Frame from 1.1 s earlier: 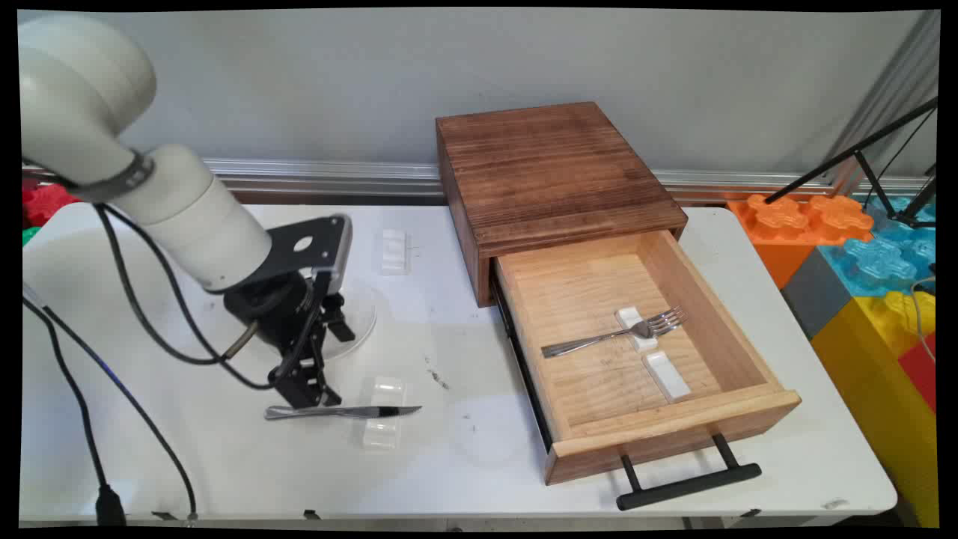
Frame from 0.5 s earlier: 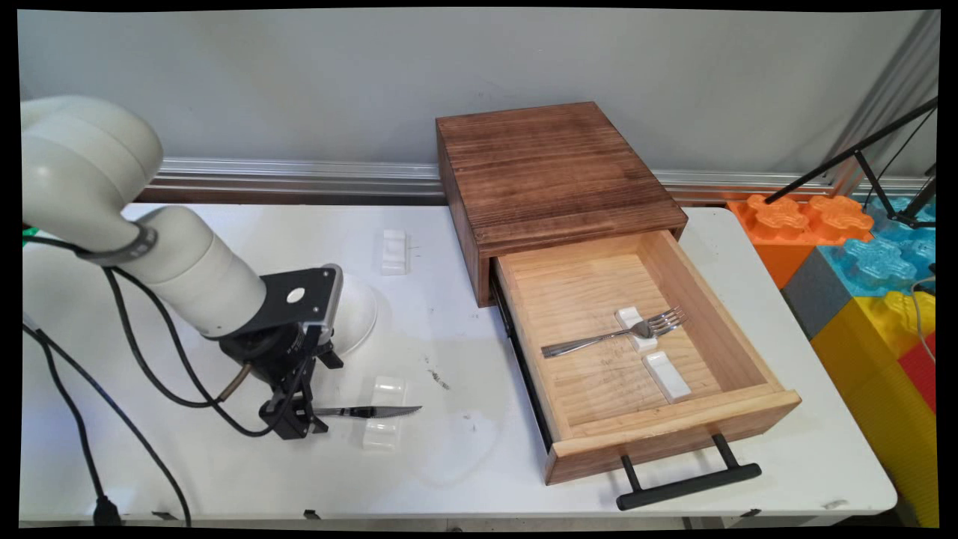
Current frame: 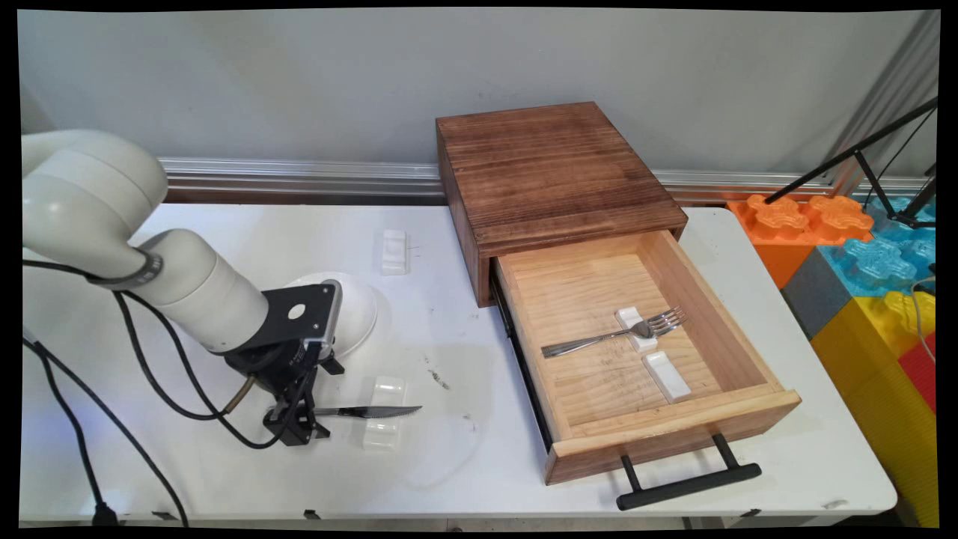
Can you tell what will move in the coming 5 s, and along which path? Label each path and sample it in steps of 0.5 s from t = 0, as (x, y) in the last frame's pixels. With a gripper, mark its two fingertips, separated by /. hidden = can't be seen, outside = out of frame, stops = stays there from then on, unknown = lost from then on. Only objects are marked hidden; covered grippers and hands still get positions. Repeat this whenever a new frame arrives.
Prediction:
silver table knife: (343, 412) (343, 412) (340, 409) (339, 403) (344, 382) (360, 348) (399, 316) (464, 304) (530, 304) (584, 308) (623, 317)
black robot gripper: (322, 436)/(338, 371) (327, 436)/(342, 380) (331, 424)/(339, 396) (332, 410)/(336, 401) (338, 390)/(343, 379) (354, 357)/(358, 345) (393, 326)/(396, 314) (457, 315)/(458, 302) (523, 316)/(522, 303) (578, 320)/(575, 308) (617, 330)/(613, 317)

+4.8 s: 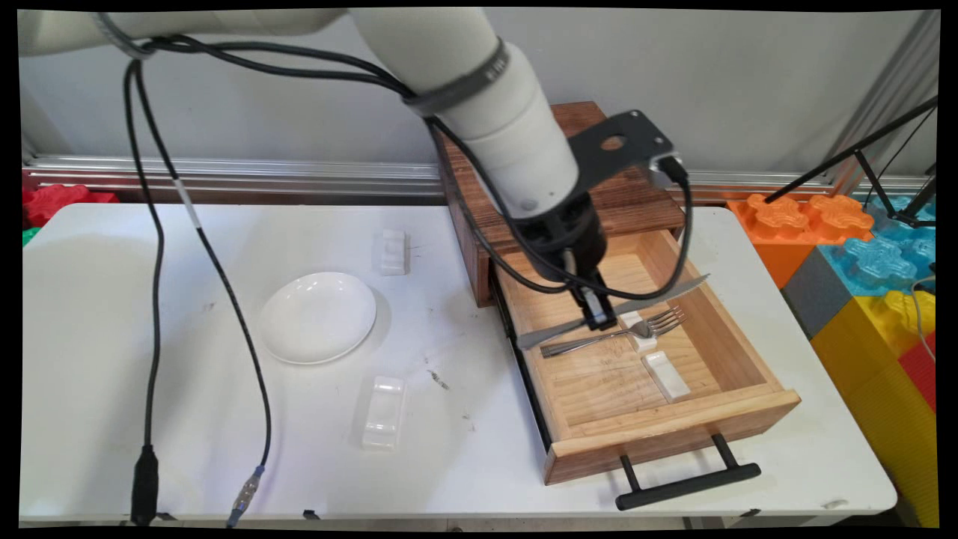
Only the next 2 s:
silver table knife: (612, 311) (637, 324) (650, 335) (648, 350) (647, 364)
black robot gripper: (605, 323)/(602, 311) (634, 339)/(629, 324) (647, 353)/(642, 337) (647, 368)/(642, 351) (647, 382)/(642, 364)

